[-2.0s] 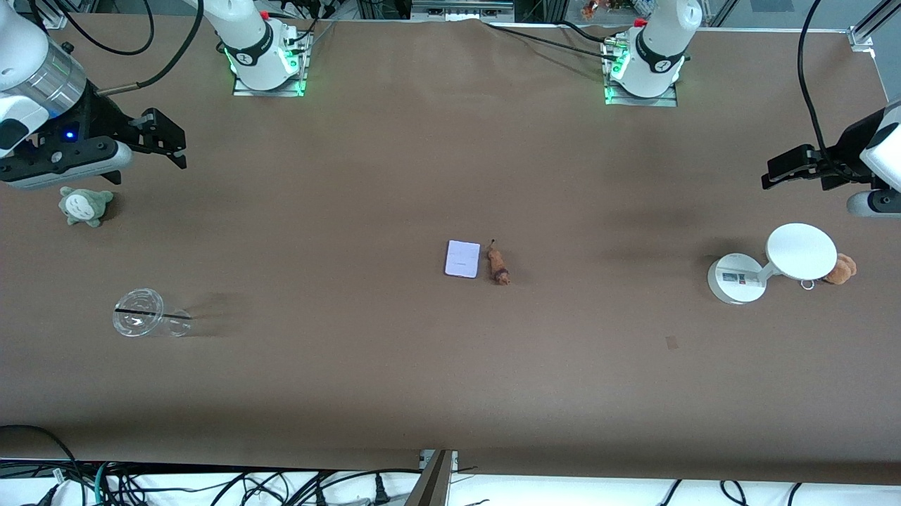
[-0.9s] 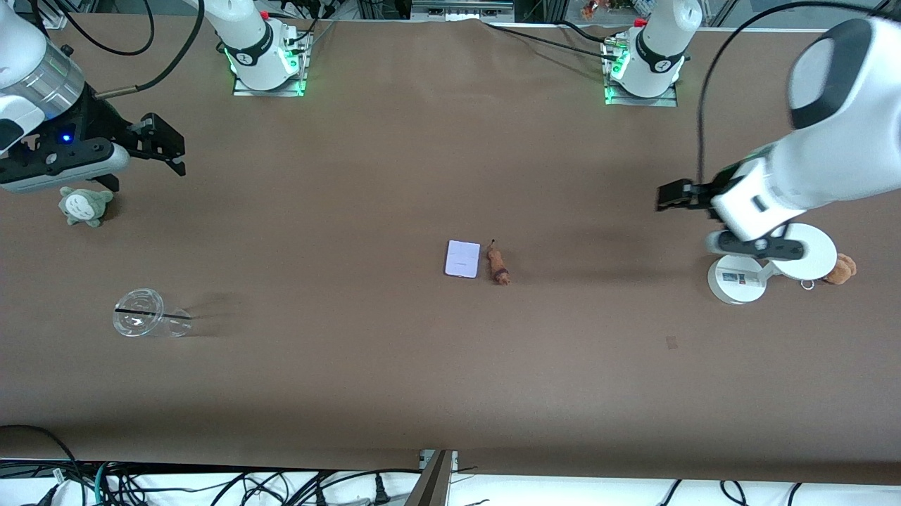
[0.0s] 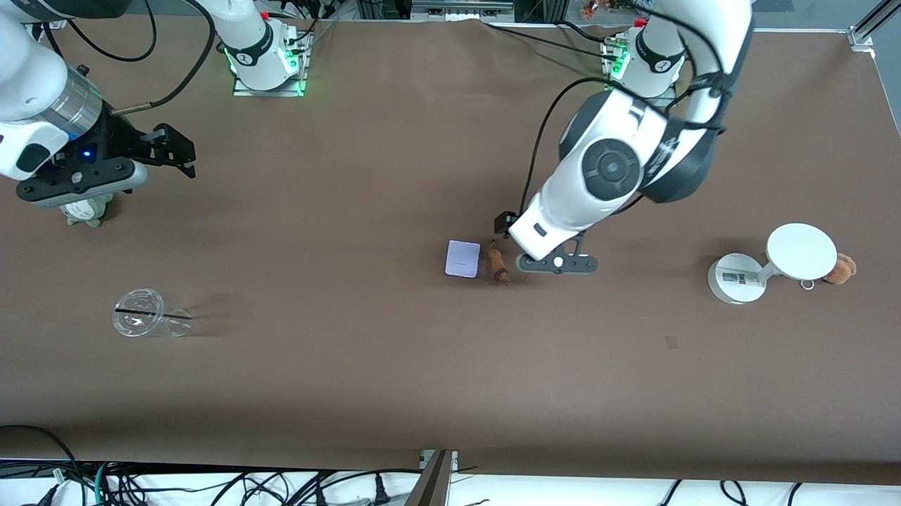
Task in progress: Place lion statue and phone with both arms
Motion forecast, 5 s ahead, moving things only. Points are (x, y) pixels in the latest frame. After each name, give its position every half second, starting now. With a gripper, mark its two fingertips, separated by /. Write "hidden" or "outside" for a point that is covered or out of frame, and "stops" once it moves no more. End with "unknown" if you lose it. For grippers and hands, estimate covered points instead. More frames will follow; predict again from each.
brown lion statue: (498, 264) hidden (498, 264) (498, 264) hidden hidden hidden hidden hidden (626, 263) (661, 265)
robot's left gripper: (506, 233)/(551, 235) (484, 241)/(526, 245) (495, 255)/(537, 257) (493, 276)/(532, 278) (484, 269)/(522, 271) (483, 272)/(521, 275) (489, 274)/(514, 275) (498, 274)/(514, 275) (556, 278)/(573, 279) (630, 275)/(646, 276) (668, 277)/(683, 280)
robot's right gripper: (132, 189)/(190, 175) (151, 197)/(204, 178) (168, 200)/(219, 186) (161, 202)/(211, 190) (171, 200)/(221, 189) (180, 202)/(230, 192) (180, 202)/(230, 192) (183, 205)/(232, 196) (252, 228)/(297, 229) (383, 246)/(421, 257) (439, 255)/(473, 268)

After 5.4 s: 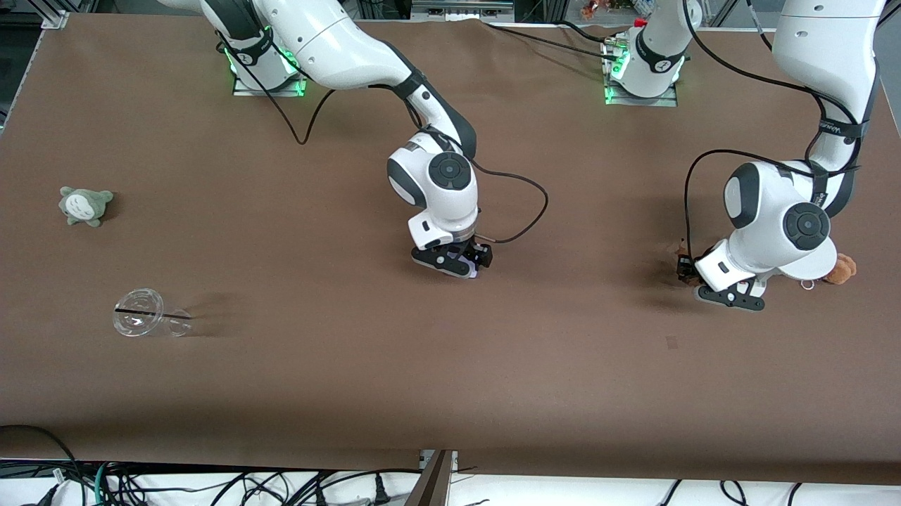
lavender folded phone: (462, 259) (462, 259) (462, 259) (432, 268) (383, 282) (348, 285) (320, 283) (291, 280) stops
robot's left gripper: (681, 277)/(697, 280) (684, 279)/(699, 282) (677, 282)/(701, 287) (666, 274)/(704, 282) (673, 250)/(715, 260) (713, 208)/(762, 218) (732, 197)/(783, 202) (747, 193)/(800, 198) (724, 189)/(774, 198) (730, 190)/(782, 197) (739, 200)/(790, 206)
robot's right gripper: (442, 255)/(476, 267) (441, 256)/(476, 265) (444, 258)/(478, 266) (441, 262)/(471, 268) (382, 282)/(416, 281) (281, 284)/(314, 278) (281, 283)/(312, 277) (269, 284)/(301, 280) (264, 282)/(297, 277) (252, 272)/(286, 267) (248, 270)/(284, 265)

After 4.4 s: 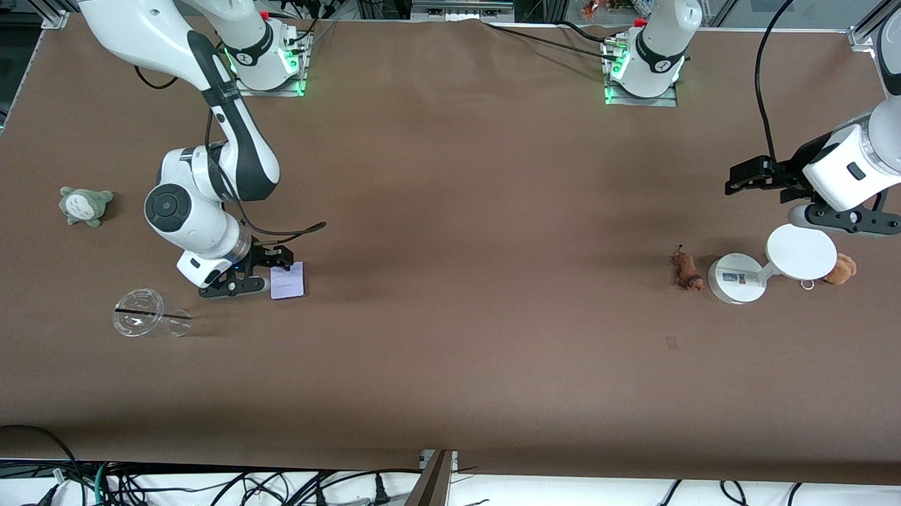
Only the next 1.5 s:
robot's left gripper: (727, 189)/(778, 197) (737, 199)/(788, 205) (740, 206)/(791, 211) (745, 210)/(797, 215)
robot's right gripper: (252, 272)/(286, 267) (251, 272)/(285, 268) (216, 225)/(259, 220) (149, 151)/(201, 144)

